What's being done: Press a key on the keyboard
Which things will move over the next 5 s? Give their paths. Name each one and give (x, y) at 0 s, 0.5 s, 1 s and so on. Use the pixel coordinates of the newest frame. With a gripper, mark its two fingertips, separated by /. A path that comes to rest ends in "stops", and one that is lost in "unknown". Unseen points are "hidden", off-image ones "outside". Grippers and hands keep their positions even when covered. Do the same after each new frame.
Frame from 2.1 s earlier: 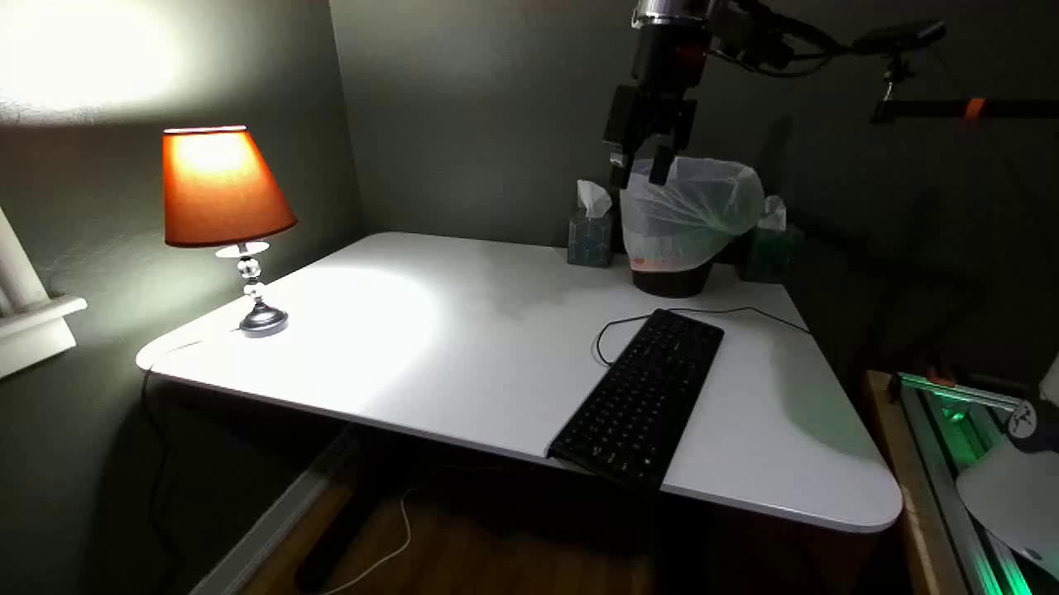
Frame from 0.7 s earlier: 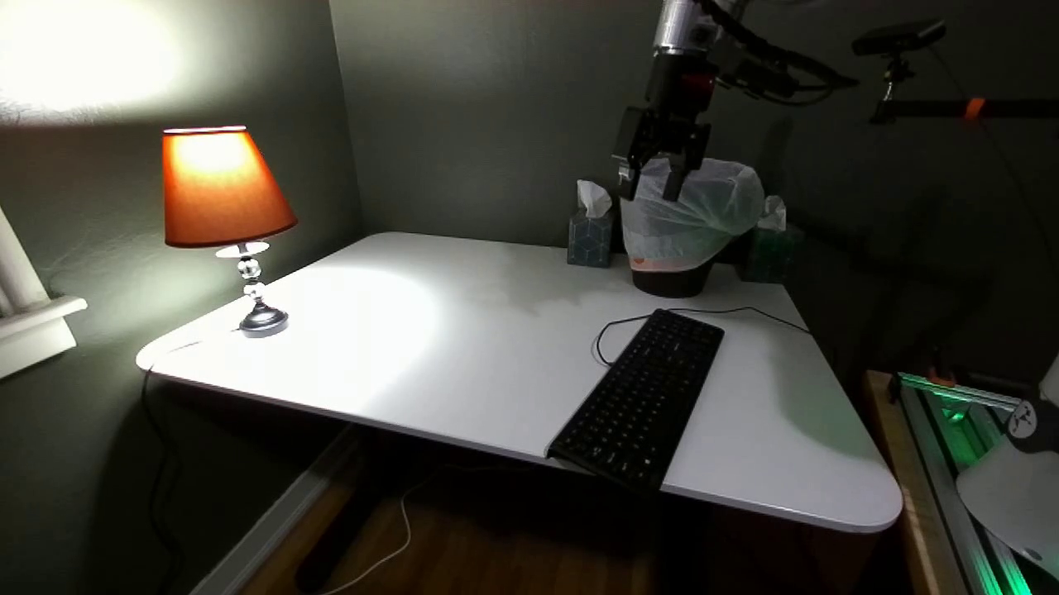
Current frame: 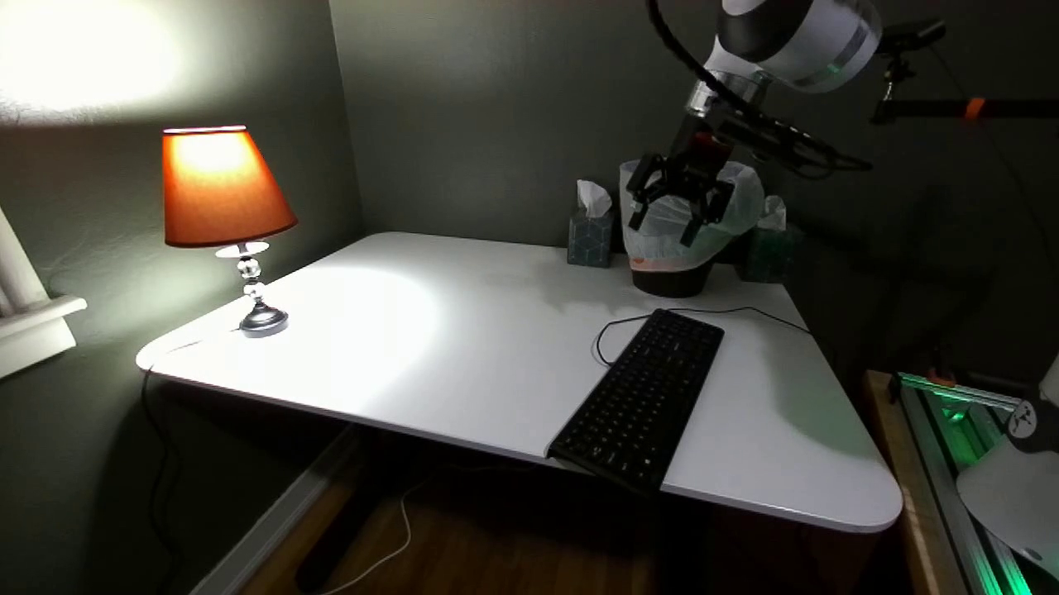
gripper: (682, 245)/(635, 231) (699, 264)/(651, 249) (723, 278)/(673, 263) (722, 295)/(699, 288) (715, 299)/(715, 299) (720, 306)/(720, 306) (727, 312)/(727, 311) (727, 314)/(726, 314) (720, 319)/(720, 319) (717, 326)/(717, 326) (713, 329)/(713, 329)

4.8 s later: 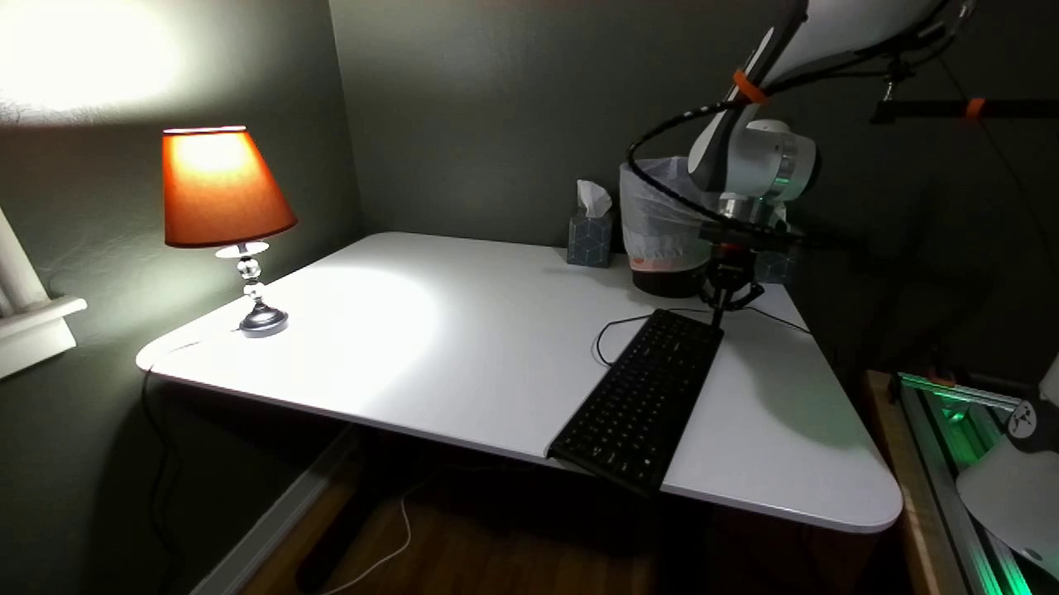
gripper: (716, 328)/(716, 328) (709, 330)/(709, 330) (708, 333)/(707, 333) (708, 333)/(707, 333) (708, 334)/(708, 334) (708, 334)/(708, 334) (708, 334)/(708, 334) (705, 332)/(705, 332) (710, 327)/(691, 323) (723, 315)/(676, 307) (718, 299)/(667, 294)

